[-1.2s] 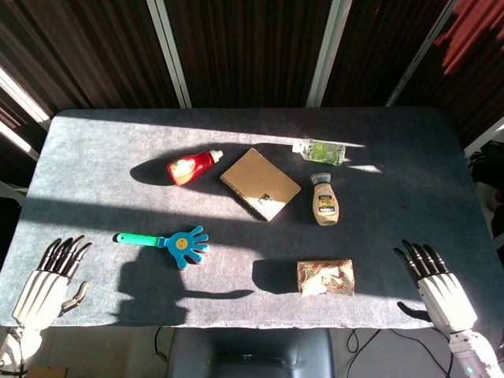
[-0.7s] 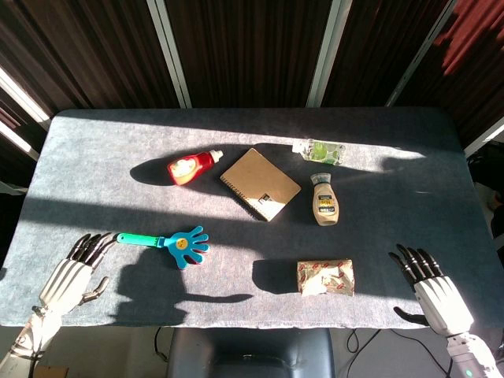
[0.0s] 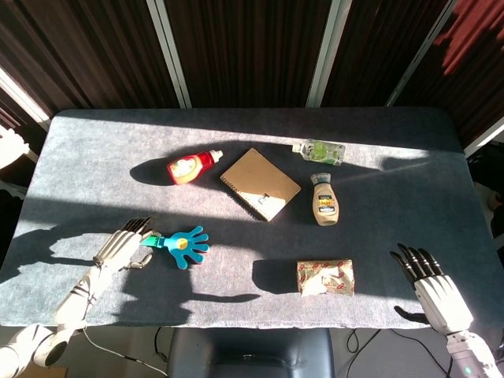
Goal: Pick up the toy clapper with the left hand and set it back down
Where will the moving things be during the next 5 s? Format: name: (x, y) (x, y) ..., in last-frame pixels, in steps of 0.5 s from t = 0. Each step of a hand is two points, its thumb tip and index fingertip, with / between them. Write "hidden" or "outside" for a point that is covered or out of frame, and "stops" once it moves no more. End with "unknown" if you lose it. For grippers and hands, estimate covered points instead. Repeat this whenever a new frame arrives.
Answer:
blue hand-shaped toy clapper with green handle: (170, 245) (170, 245) (169, 245) (169, 243) (172, 240) (153, 224) (129, 214) (137, 221) (141, 219) (160, 232) (175, 238)
left robot hand: (150, 254)/(160, 235) (159, 249)/(161, 230) (158, 249)/(164, 236) (159, 247)/(165, 236) (160, 244)/(165, 234) (141, 235)/(144, 221) (121, 229)/(122, 213) (128, 236)/(131, 219) (131, 234)/(136, 218) (145, 241)/(150, 226) (160, 244)/(165, 232)

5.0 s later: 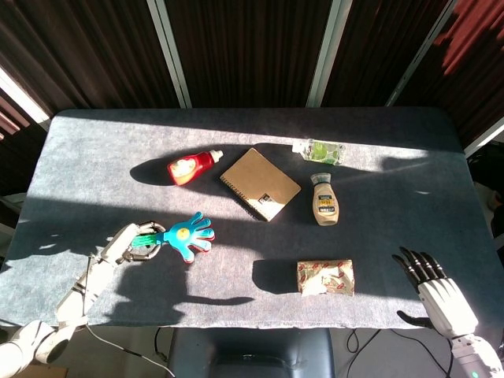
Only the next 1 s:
left robot hand: (160, 244)/(165, 232) (163, 246)/(169, 220) (137, 261)/(146, 228)

